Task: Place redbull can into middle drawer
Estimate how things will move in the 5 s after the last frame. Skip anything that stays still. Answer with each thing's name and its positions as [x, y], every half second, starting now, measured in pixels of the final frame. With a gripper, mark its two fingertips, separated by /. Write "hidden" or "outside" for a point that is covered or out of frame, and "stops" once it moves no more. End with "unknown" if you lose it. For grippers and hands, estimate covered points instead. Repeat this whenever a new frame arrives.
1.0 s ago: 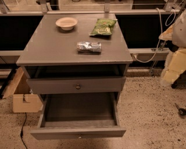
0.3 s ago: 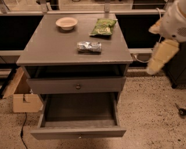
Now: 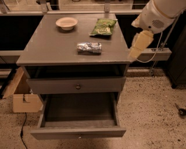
silver Red Bull can: [89, 47] [89, 47] [89, 47] [89, 47] [88, 48] [90, 49] [97, 49] [104, 50] [117, 60] [116, 62] [115, 72]
robot gripper with yellow fingers: [131, 59]/[130, 54] [117, 54]/[117, 48] [104, 53]/[105, 47] [94, 53]/[96, 46] [89, 54]/[91, 46] [88, 54]/[90, 46] [94, 55]/[96, 47] [101, 56]/[103, 48] [113, 66]/[115, 58] [112, 68]/[114, 60] [111, 79]/[113, 71]

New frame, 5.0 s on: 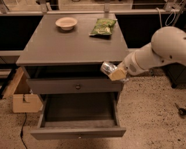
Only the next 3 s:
silver Red Bull can: [115, 72] [108, 91] [103, 101] [99, 106] [94, 110] [90, 112] [85, 113]
robot gripper with yellow fingers: [111, 79]/[113, 71] [104, 97]/[106, 90] [99, 106]/[101, 99] [95, 111]/[97, 104] [90, 114]/[93, 108] [86, 115]/[88, 110] [81, 116]/[84, 111]

